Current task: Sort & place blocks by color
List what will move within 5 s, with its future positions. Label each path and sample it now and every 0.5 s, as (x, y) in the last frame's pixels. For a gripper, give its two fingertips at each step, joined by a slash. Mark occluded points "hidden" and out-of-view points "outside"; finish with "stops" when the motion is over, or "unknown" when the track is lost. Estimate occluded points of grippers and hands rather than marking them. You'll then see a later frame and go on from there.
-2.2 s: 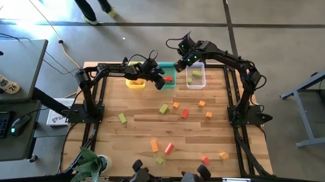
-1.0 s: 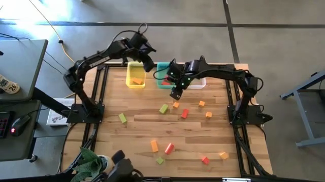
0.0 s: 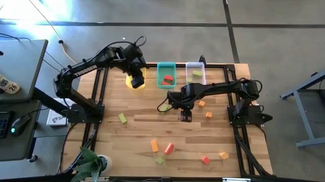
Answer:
robot's left gripper: (142, 74)/(144, 79) (143, 84)/(145, 88) (141, 88)/(143, 92) (141, 87)/(143, 90) (140, 83)/(142, 87) (139, 81)/(141, 85) (138, 77)/(139, 82) (139, 70)/(141, 74) (140, 68)/(141, 71) (145, 66)/(146, 68) (147, 62)/(147, 64)
robot's right gripper: (185, 114)/(185, 108) (178, 110)/(177, 104) (176, 102)/(178, 96) (174, 105)/(177, 100) (175, 108)/(178, 103) (175, 107)/(177, 104) (171, 105)/(173, 103) (158, 90)/(159, 89) (155, 76)/(156, 74) (152, 68)/(152, 67) (148, 62)/(148, 61)

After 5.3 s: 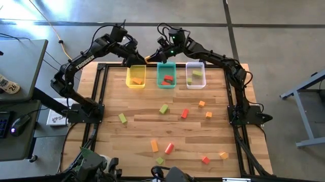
small orange cube: (147, 59) (148, 57) (148, 57) (148, 52) (146, 50) (146, 50) (146, 50) (146, 50) (145, 52) (138, 59) hidden
robot's left gripper: (147, 62)/(147, 63) (144, 55)/(144, 60) (148, 56)/(148, 61) (149, 51)/(149, 56) (150, 47)/(151, 52) (149, 48)/(150, 53) (147, 45)/(149, 53) (148, 47)/(149, 50) (147, 49)/(148, 52) (136, 60)/(137, 62) (138, 69)/(139, 71)
robot's right gripper: (148, 61)/(148, 60) (149, 58)/(149, 58) (147, 56)/(148, 56) (147, 53)/(148, 54) (147, 51)/(147, 52) (147, 51)/(147, 51) (146, 50)/(147, 51) (147, 50)/(147, 50) (147, 49)/(148, 51) (152, 51)/(153, 53) (155, 67)/(156, 67)

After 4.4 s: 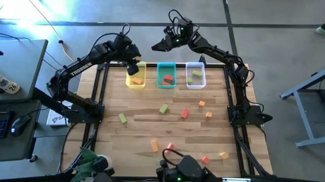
small orange cube: (138, 59) hidden hidden hidden hidden hidden hidden (142, 68) stops
robot's left gripper: (137, 58)/(138, 60) (137, 67)/(139, 69) (139, 72)/(141, 74) (137, 71)/(141, 75) (141, 68)/(144, 73) (139, 63)/(142, 67) (133, 66)/(137, 69) (132, 71)/(135, 74) (133, 74)/(136, 79) stops
robot's right gripper: (152, 49)/(152, 50) (155, 65)/(156, 65) (158, 80)/(160, 80) (162, 92)/(165, 90) (162, 101)/(163, 96) (163, 106)/(160, 100) (164, 112)/(160, 107) (167, 111)/(164, 106) (168, 111)/(167, 109) (168, 105)/(168, 102) (180, 83)/(181, 81)

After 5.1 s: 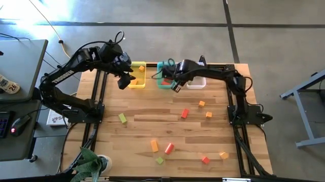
robot's left gripper: (133, 72)/(135, 78) (134, 71)/(136, 77) (135, 71)/(136, 77) (137, 72)/(139, 78) (146, 82)/(145, 89) (155, 98)/(152, 104) (157, 116)/(152, 122) (157, 136)/(151, 140) (157, 143)/(151, 147) stops
robot's right gripper: (182, 79)/(184, 77) (193, 75)/(195, 74) (197, 80)/(198, 78) (197, 80)/(201, 76) (197, 74)/(202, 71) (195, 77)/(201, 75) (192, 85)/(198, 81) stops

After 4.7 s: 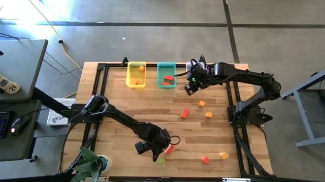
robot's left gripper: (158, 144)/(152, 147) (158, 144)/(152, 147) (156, 144)/(153, 146) (157, 133)/(155, 135) (159, 104)/(158, 107) (145, 75)/(145, 78) (135, 65)/(136, 67) (135, 65)/(137, 67) (136, 67)/(138, 69) (138, 67)/(141, 71) (142, 64)/(145, 68)
robot's right gripper: (191, 86)/(197, 83) (191, 86)/(197, 83) (191, 86)/(197, 83) (192, 88)/(197, 84) (194, 86)/(199, 82) (196, 88)/(201, 84) (195, 87)/(201, 83) (195, 93)/(202, 90) (201, 102)/(207, 99) (200, 106)/(207, 103) (204, 107)/(210, 105)

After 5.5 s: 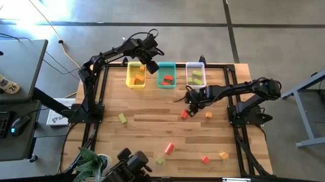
red rectangular block: (185, 113) (185, 113) (185, 113) (185, 113) (185, 113) (182, 110) (171, 91) (169, 73) (169, 64) hidden hidden
robot's right gripper: (192, 109)/(197, 105) (190, 109)/(189, 103) (187, 112)/(183, 107) (187, 115)/(183, 111) (187, 116)/(183, 112) (184, 114)/(183, 112) (171, 95)/(172, 93) (168, 75)/(170, 74) (168, 65)/(170, 64) (165, 67)/(167, 66) (165, 72)/(168, 70)

